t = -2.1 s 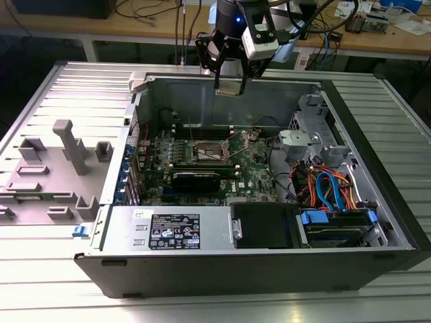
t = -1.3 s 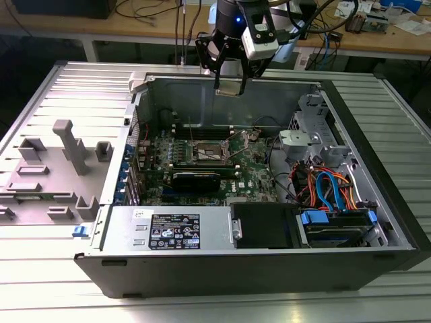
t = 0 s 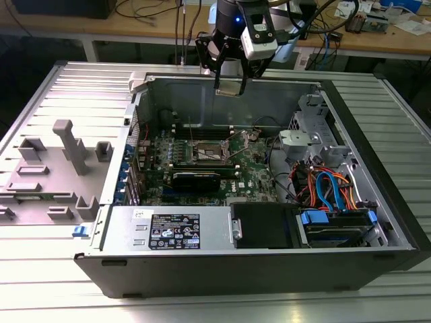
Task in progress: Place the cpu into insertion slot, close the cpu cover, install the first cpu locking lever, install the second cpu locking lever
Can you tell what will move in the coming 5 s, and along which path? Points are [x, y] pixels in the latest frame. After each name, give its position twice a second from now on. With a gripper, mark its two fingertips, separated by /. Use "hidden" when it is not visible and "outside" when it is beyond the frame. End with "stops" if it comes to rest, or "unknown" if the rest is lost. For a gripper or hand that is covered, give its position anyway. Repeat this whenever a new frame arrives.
silver cpu chip: [229, 88] [229, 88] [229, 89] [229, 89] [229, 90] [229, 91] [227, 92] [226, 94] stops
gripper: [240, 91]/[219, 88] [240, 91]/[219, 88] [240, 91]/[219, 88] [240, 92]/[219, 88] [241, 94]/[220, 88] [240, 95]/[220, 89] [237, 97]/[217, 91] [237, 99]/[218, 92] stops

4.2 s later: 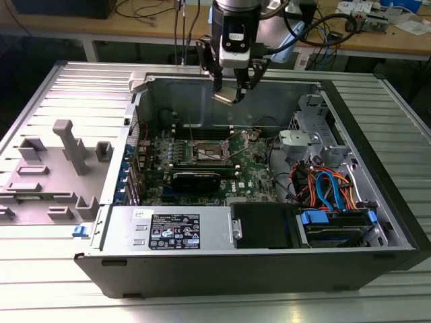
silver cpu chip: [226, 96] [226, 96] [227, 97] [227, 98] [227, 99] [227, 100] [227, 101] [227, 103] stops
gripper: [237, 101]/[219, 92] [237, 102]/[220, 93] [237, 102]/[220, 93] [237, 105]/[221, 95] [237, 105]/[222, 95] [237, 106]/[222, 95] [237, 108]/[222, 97] [237, 110]/[223, 98] [236, 112]/[224, 100] stops

